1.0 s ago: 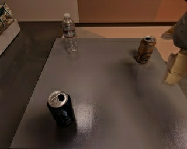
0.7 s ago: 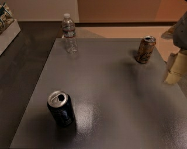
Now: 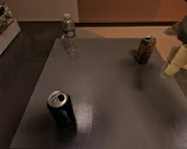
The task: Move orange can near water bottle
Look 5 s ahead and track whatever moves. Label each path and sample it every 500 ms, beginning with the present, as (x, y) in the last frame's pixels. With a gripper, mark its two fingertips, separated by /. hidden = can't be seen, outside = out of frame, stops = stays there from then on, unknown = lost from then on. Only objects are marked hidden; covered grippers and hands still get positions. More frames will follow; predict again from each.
orange can: (146, 50) (146, 50) (146, 50) (146, 50) (146, 50) (146, 50) (146, 49) (143, 46) (135, 42) (119, 40) (106, 39)
robot gripper: (162, 76)/(165, 33) (155, 65)/(163, 28) (148, 58)/(159, 28) (144, 58)/(156, 32) (143, 58)/(155, 33) (143, 56)/(152, 37) (143, 51)/(147, 44) (141, 48)/(145, 41) (132, 43)/(136, 36) (117, 41)/(121, 34) (103, 41)/(108, 34)

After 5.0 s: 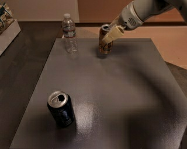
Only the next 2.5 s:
orange can: (106, 39) (97, 41) (92, 43) (89, 44) stops
robot gripper: (103, 41)/(108, 34) (94, 42)/(99, 35) (88, 44)/(93, 37) (85, 44)/(90, 37) (84, 44)/(89, 38) (83, 44)/(88, 38)

